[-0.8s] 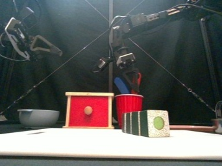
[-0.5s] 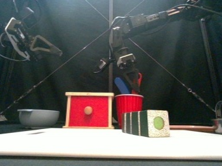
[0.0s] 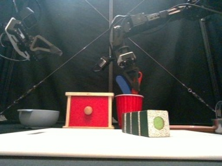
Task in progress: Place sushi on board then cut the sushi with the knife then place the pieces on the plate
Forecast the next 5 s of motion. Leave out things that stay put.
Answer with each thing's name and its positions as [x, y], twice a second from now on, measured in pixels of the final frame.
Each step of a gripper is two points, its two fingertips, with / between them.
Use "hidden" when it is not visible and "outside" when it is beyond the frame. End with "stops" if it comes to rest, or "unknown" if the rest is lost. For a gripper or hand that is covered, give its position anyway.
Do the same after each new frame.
red plastic knife: [134, 98] [134, 91] [135, 83] [138, 67] [146, 52] [151, 43] [155, 36] [153, 44] [147, 56] [141, 66] [139, 70]
robot's left gripper: [56, 51]/[56, 51] [56, 51]/[56, 51] [57, 52]/[57, 52] [58, 49]/[58, 49] [62, 40]/[62, 40] [63, 34]/[63, 34] [68, 28]/[64, 20] [78, 29]/[70, 13] [90, 49]/[83, 33] [95, 66]/[91, 52] [104, 75]/[102, 62]
robot's right gripper: [137, 85]/[137, 85] [137, 79]/[137, 80] [138, 69]/[138, 69] [142, 52]/[142, 53] [155, 36]/[154, 37] [162, 26]/[161, 27] [174, 23]/[173, 25] [175, 33]/[174, 35] [171, 43]/[170, 45] [164, 51]/[163, 53] [162, 55]/[161, 56]

